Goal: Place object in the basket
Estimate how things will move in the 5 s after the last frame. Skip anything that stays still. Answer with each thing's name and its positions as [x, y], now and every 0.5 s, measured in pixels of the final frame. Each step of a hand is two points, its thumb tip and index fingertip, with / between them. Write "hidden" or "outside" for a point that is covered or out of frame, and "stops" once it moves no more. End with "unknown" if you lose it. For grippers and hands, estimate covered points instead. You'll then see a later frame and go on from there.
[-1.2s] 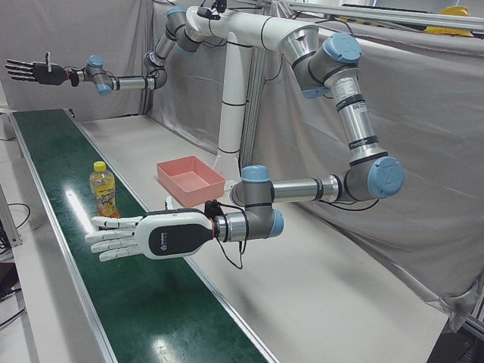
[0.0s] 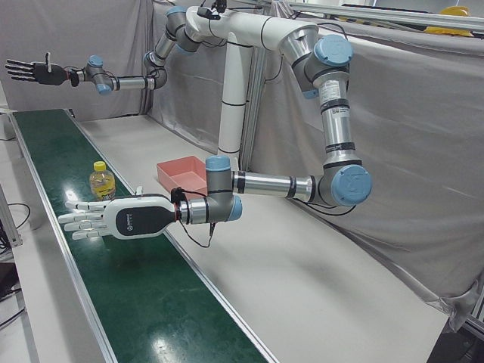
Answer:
yellow-capped drink bottle: [104, 195] [104, 195] [104, 195] [104, 194] [105, 184] [108, 165] [124, 151] [155, 143] [170, 154] [185, 164] [184, 172]
right robot hand: [140, 188]/[66, 204] [141, 189]/[71, 206] [131, 183]/[73, 195] [121, 178]/[74, 183] [115, 165]/[79, 168] [112, 145]/[87, 149] [126, 133]/[108, 137] [156, 127]/[142, 131] [170, 138]/[157, 143] [184, 149]/[171, 156] [183, 153]/[161, 162]

